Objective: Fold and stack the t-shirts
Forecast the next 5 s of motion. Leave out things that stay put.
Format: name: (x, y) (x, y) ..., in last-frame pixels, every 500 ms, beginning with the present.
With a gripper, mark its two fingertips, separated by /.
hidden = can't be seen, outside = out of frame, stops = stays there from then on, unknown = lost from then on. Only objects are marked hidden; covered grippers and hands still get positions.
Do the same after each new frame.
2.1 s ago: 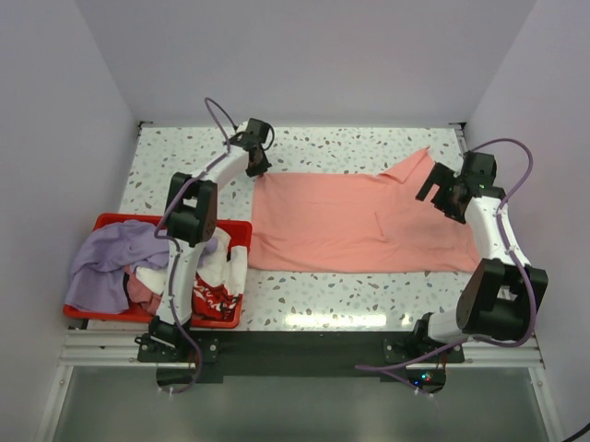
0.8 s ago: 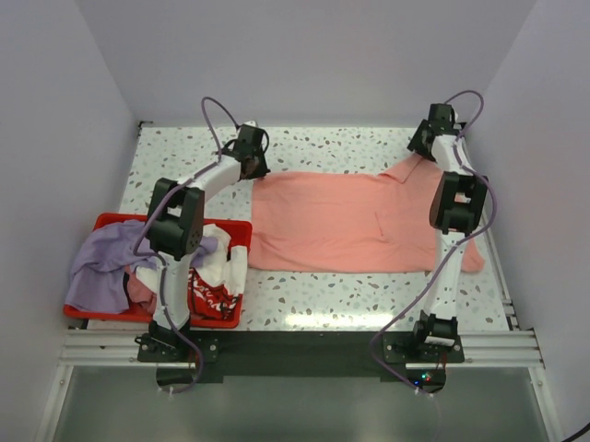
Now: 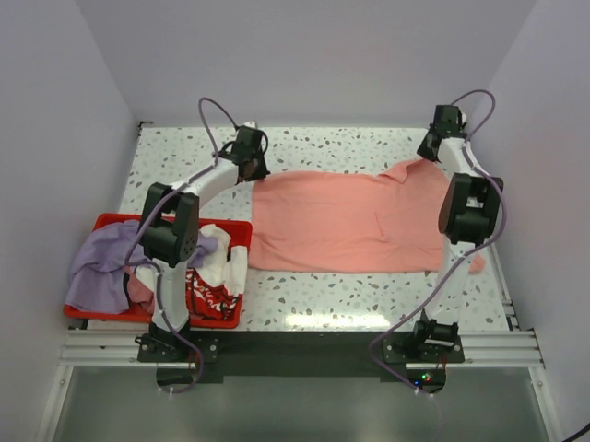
salmon pink t-shirt: (362, 220) (362, 225) (363, 232) (363, 234) (362, 236) (362, 238) (362, 238) (362, 238) (358, 230) (361, 221) (359, 221)
robot's left gripper: (263, 174)/(263, 174) (258, 186)/(258, 186) (254, 199)/(254, 199) (255, 187)/(255, 187) (254, 191)/(254, 191) (249, 205)/(252, 204) (246, 195)/(276, 188) (279, 214)/(307, 212) (289, 225)/(316, 224) (313, 244)/(341, 244) (333, 262)/(361, 263)
robot's right gripper: (426, 155)/(426, 155) (443, 168)/(444, 169) (453, 191)/(454, 191) (456, 206)/(456, 206) (457, 221)/(457, 221) (451, 244)/(455, 245) (437, 235)/(470, 250) (408, 227)/(437, 241) (401, 209)/(427, 223) (393, 169)/(418, 178) (356, 159)/(380, 163)

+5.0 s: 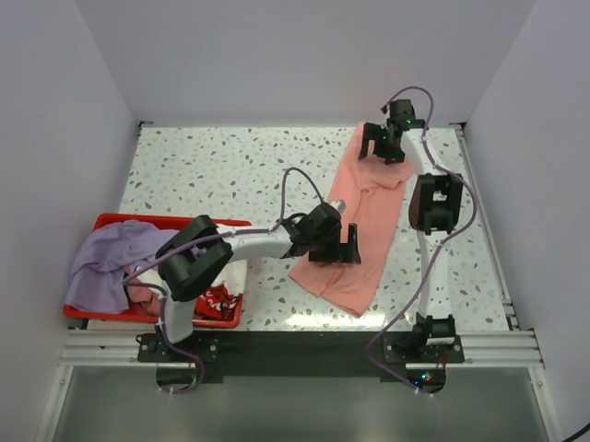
salmon pink t-shirt: (360, 221) (347, 226) (345, 226) (345, 226) (345, 226) (345, 226) (337, 228) (333, 231) (333, 231) (333, 231) (333, 220)
robot's left gripper: (332, 261)/(360, 262) (341, 272)/(369, 274) (328, 274)/(358, 279) (294, 280)/(323, 286) (297, 300)/(309, 303) (309, 311)/(311, 312) (290, 315)/(290, 315) (286, 319)/(286, 319) (286, 321)/(286, 321) (287, 322)/(287, 322) (305, 285)/(305, 285)
robot's right gripper: (359, 159)/(383, 163) (321, 163)/(345, 163) (319, 159)/(343, 161) (359, 164)/(391, 168) (382, 213)/(415, 221) (383, 222)/(416, 228) (366, 246)/(397, 249) (345, 309)/(374, 305) (363, 326)/(377, 326) (364, 329)/(364, 329) (355, 290)/(355, 290)

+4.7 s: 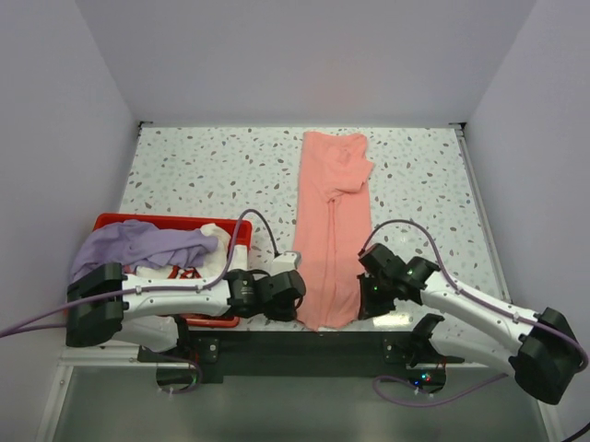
salmon pink t-shirt: (333, 230) (333, 211) (334, 199) (334, 196) (334, 195) stops
robot's left gripper: (295, 314)/(295, 314) (305, 259)/(305, 259) (305, 216)/(305, 216) (307, 201)/(307, 201) (307, 197)/(308, 197) (297, 190)/(323, 192) (274, 213)/(301, 215) (260, 232)/(287, 231) (266, 234)/(293, 234) (282, 238)/(297, 239) (293, 240)/(293, 240)
robot's right gripper: (360, 317)/(361, 317) (358, 262)/(358, 262) (361, 221)/(361, 221) (361, 209)/(361, 209) (361, 205)/(361, 205) (348, 194)/(372, 199) (321, 215)/(348, 216) (296, 202)/(323, 204) (300, 188)/(327, 190) (358, 201)/(386, 210) (362, 227)/(392, 235)

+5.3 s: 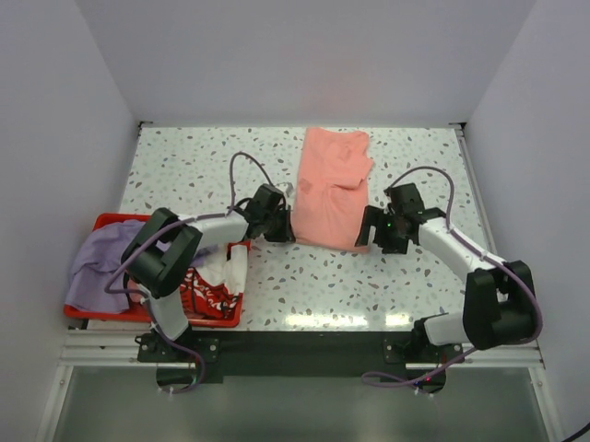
salmon pink t-shirt: (333, 191) (332, 196) (331, 205) (331, 231) (334, 241) (330, 242) (327, 238) (326, 231) (326, 225) stops
robot's left gripper: (294, 240)/(294, 240) (293, 240)/(294, 240) (294, 258)/(294, 258) (292, 286)/(292, 286) (289, 273)/(289, 273) (286, 250)/(286, 250) (284, 220)/(284, 220) (291, 193)/(291, 193) (304, 177)/(304, 177) (310, 176)/(310, 176) (297, 175)/(324, 175)
robot's right gripper: (356, 244)/(381, 251) (359, 250)/(365, 252) (363, 266)/(364, 266) (373, 285)/(373, 285) (378, 288)/(378, 288) (372, 284)/(373, 284) (365, 263)/(365, 263) (367, 241)/(367, 241) (369, 225)/(369, 225) (374, 217)/(374, 217) (368, 206)/(390, 222)

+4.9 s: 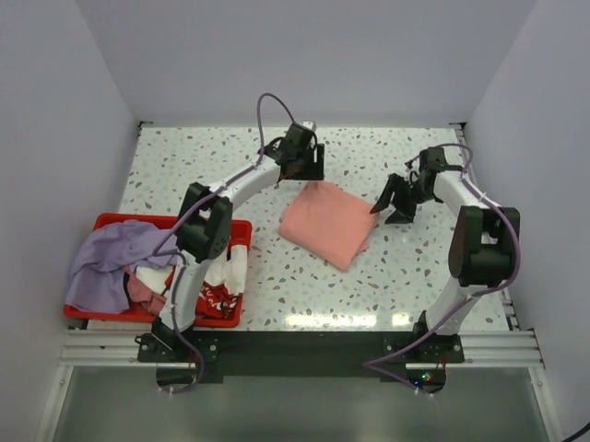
salmon pink t-shirt: (328, 225) (328, 225) (328, 225) (327, 226) (327, 227) (327, 227) (326, 225) (303, 207) (254, 176) (201, 158) (174, 158)
robot's left gripper: (302, 176)/(323, 176) (297, 179)/(326, 181) (301, 202)/(329, 205) (300, 206)/(327, 207) (291, 208)/(320, 209) (286, 213)/(308, 215) (298, 214)/(299, 214) (278, 188)/(279, 188) (222, 164)/(222, 164) (166, 157)/(166, 157) (140, 161)/(141, 161)
robot's right gripper: (371, 211)/(385, 221) (362, 207)/(386, 219) (353, 231)/(379, 241) (364, 241)/(393, 250) (373, 242)/(404, 249) (375, 248)/(407, 252) (376, 249)/(407, 253) (377, 250)/(409, 254) (378, 248)/(410, 252) (381, 240)/(414, 244) (383, 243)/(416, 247)

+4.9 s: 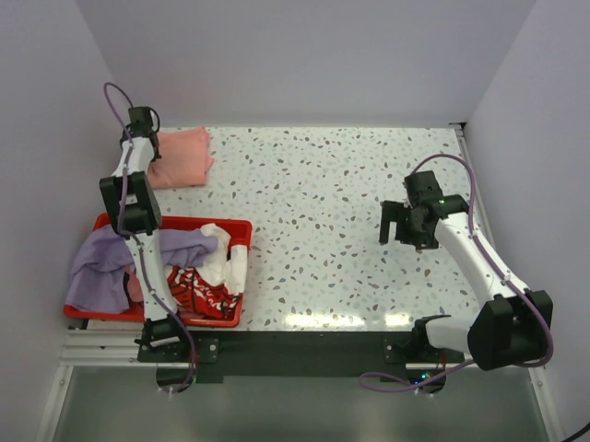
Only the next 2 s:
robot's left gripper: (144, 161)/(145, 161) (118, 152)/(147, 148) (146, 92)/(181, 84) (213, 175)/(246, 169) (229, 218)/(262, 214)

